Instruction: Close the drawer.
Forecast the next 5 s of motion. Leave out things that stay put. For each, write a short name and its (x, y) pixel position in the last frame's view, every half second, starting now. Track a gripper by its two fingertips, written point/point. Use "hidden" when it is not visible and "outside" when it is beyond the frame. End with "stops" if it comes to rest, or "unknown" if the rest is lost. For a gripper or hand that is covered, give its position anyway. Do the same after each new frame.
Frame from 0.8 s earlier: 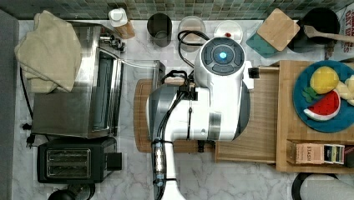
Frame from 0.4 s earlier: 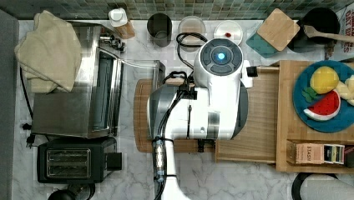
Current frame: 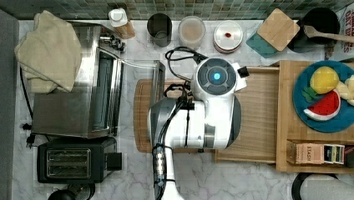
wooden drawer with black handle: (246, 113) (246, 113) (246, 113) (246, 113) (246, 113) (247, 113) (250, 114) (264, 114) (288, 115) (303, 116) (304, 116)
gripper: (206, 97)/(201, 94) (193, 111)/(188, 109) (184, 108)/(179, 107) (181, 112)/(177, 110) (185, 109)/(181, 108) (192, 101)/(187, 100) (203, 103)/(198, 102) (214, 103)/(210, 103) (242, 104)/(238, 104) (259, 104)/(255, 104) (260, 103)/(255, 103)

